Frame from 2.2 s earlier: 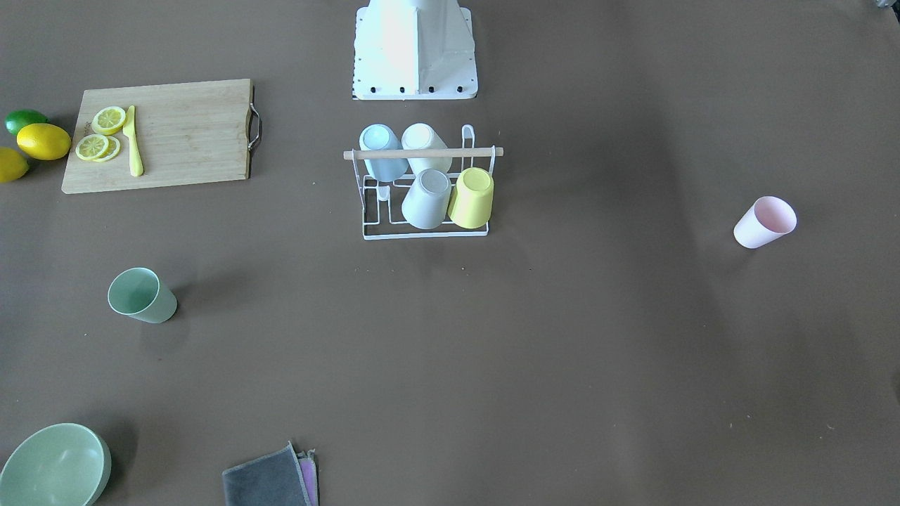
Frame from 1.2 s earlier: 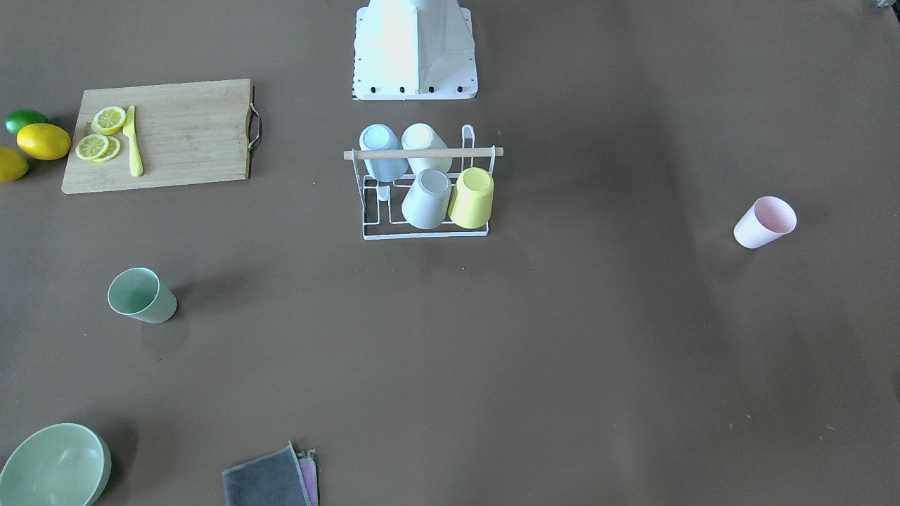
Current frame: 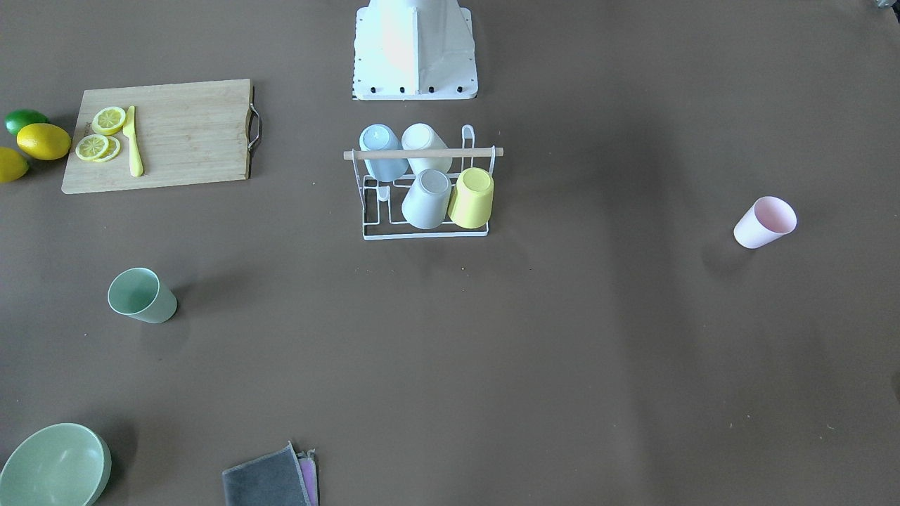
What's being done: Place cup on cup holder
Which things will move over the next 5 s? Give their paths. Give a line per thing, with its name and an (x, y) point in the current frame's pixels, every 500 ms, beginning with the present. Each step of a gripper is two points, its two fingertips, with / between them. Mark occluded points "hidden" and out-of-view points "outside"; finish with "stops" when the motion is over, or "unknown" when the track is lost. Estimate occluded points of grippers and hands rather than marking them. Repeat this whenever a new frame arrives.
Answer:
robot's left gripper: outside outside/(855, 243) (861, 278)/(806, 272) (822, 277)/(770, 266) (814, 263)/(765, 251) (805, 257)/(758, 248) (782, 254)/(737, 245) (770, 245)/(726, 235) (774, 243)/(732, 231) stops
robot's right gripper: outside (41, 213)/outside (115, 232)/(53, 259) (149, 268)/(89, 299) (183, 291)/(128, 329) (200, 298)/(156, 343) (203, 289)/(169, 335) (196, 287)/(165, 333) (186, 285)/(157, 331) (186, 281)/(159, 328) (178, 280)/(152, 326)

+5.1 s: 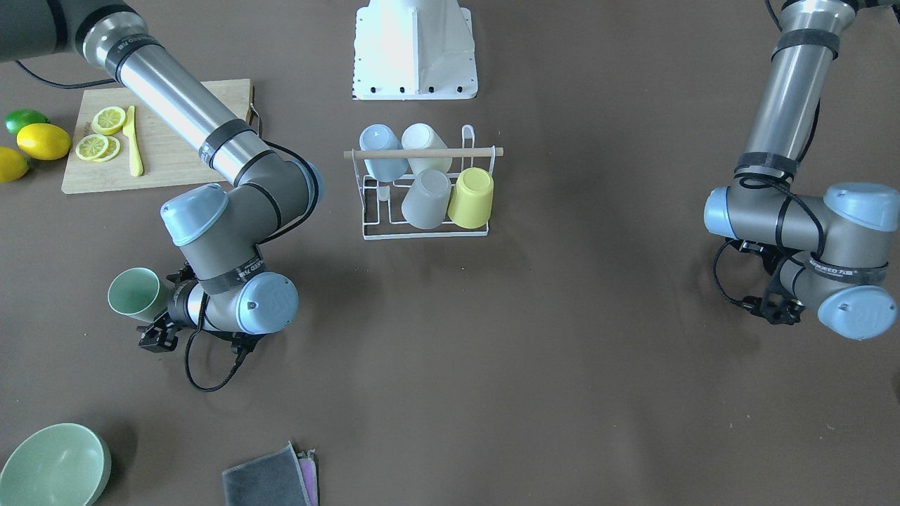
pink cup: hidden hidden hidden hidden (822, 250) (830, 300) (748, 280) (665, 261) (602, 214) (552, 148) (518, 115)
green cup: (142, 295) (142, 295) (136, 294) (128, 292) (118, 291) (93, 291) (79, 298) (65, 305) (52, 292) (40, 266) (59, 248)
robot's left gripper: (773, 239)/(732, 227) (765, 233)/(735, 224) (783, 233)/(752, 223) (825, 239)/(789, 224) (835, 273)/(793, 256) (849, 325)/(800, 306) (758, 347)/(711, 321) (675, 313)/(629, 278) (584, 235)/(543, 198) (547, 132)/(514, 94) (518, 102)/(488, 69)
robot's right gripper: (176, 279)/(150, 326) (167, 275)/(141, 321) (159, 272)/(133, 318) (153, 272)/(127, 318) (143, 279)/(124, 315) (118, 279)/(99, 315) (73, 279)/(45, 316) (68, 286)/(38, 323) (70, 274)/(38, 311) (83, 240)/(48, 269) (99, 236)/(64, 265)

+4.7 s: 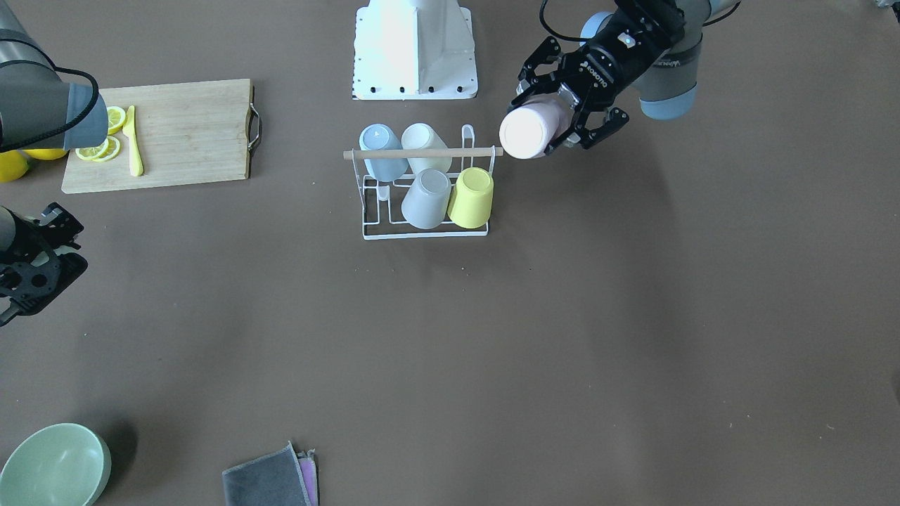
pink cup: (536, 126) (509, 109) (484, 94) (474, 108) (470, 109) (466, 111) (465, 112) (464, 114) (463, 115) (467, 118) (471, 120)
green cup: (37, 257) (69, 244) (104, 230) (151, 200) (215, 161) (279, 122) (309, 124) (331, 138) (352, 150) (351, 145) (351, 140)
robot's left gripper: (539, 119)/(508, 82) (504, 97)/(475, 66) (494, 105)/(463, 80) (483, 115)/(452, 92) (475, 121)/(445, 98) (474, 120)/(444, 97) (470, 121)/(441, 98) (469, 122)/(440, 99) (470, 123)/(442, 100) (474, 124)/(446, 101) (477, 126)/(448, 104)
robot's right gripper: (88, 237)/(52, 265) (107, 230)/(73, 261) (143, 214)/(117, 251) (188, 191)/(163, 233) (260, 156)/(233, 201) (319, 113)/(286, 161) (375, 116)/(345, 157) (394, 138)/(372, 174) (384, 142)/(369, 179) (377, 147)/(361, 184) (382, 141)/(368, 178)

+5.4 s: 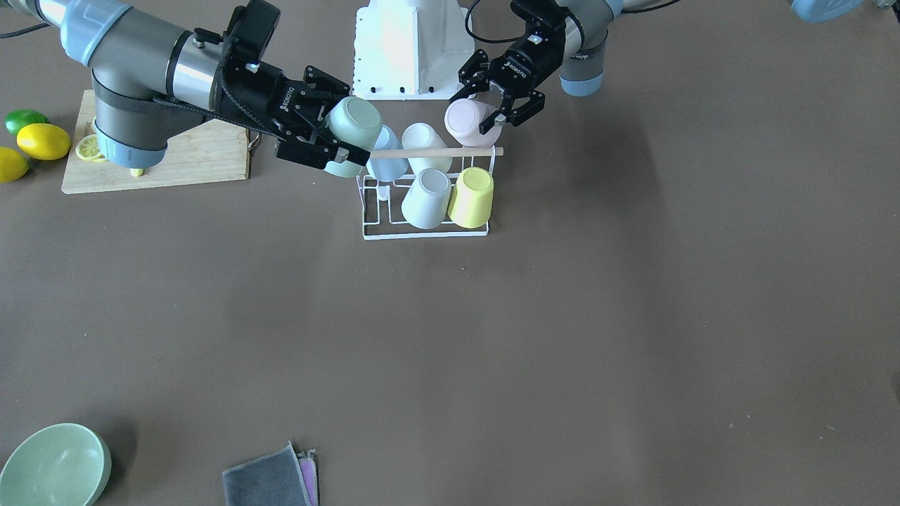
pink cup: (474, 122) (473, 135) (472, 146) stops
green cup: (350, 136) (362, 138) (373, 140) (382, 152) (390, 164) (395, 168) (396, 168) (393, 176) (388, 188) (383, 200) (381, 204)
robot's left gripper: (481, 128)/(453, 106) (496, 131)/(459, 104) (502, 129)/(460, 98) (524, 124)/(474, 92) (554, 137)/(495, 106) (662, 231)/(593, 189) (783, 324)/(715, 282) (848, 324)/(782, 289) (853, 285)/(796, 261) (884, 252)/(826, 236) outside
robot's right gripper: (379, 124)/(370, 159) (385, 116)/(380, 149) (402, 132)/(399, 166) (415, 150)/(413, 184) (416, 155)/(414, 189) (419, 154)/(417, 188) (418, 153)/(416, 186) (412, 146)/(410, 188) (411, 144)/(408, 189) (405, 137)/(401, 188) (341, 140)/(324, 201)

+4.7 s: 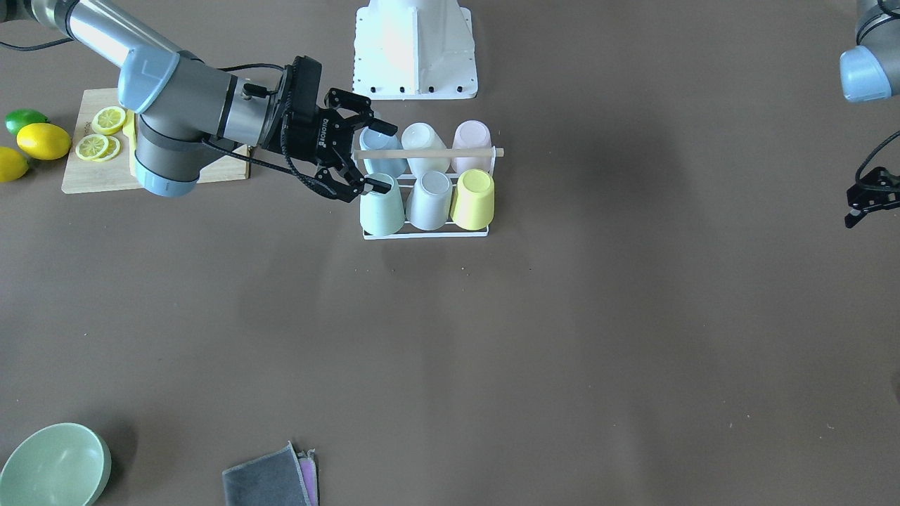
robot's left gripper: outside/(850, 225) outside outside outside outside outside stops
robot's right gripper: (397, 134)/(390, 189) (299, 150)/(273, 212) (173, 191)/(133, 233) (48, 204)/(7, 221) outside outside outside outside outside outside outside

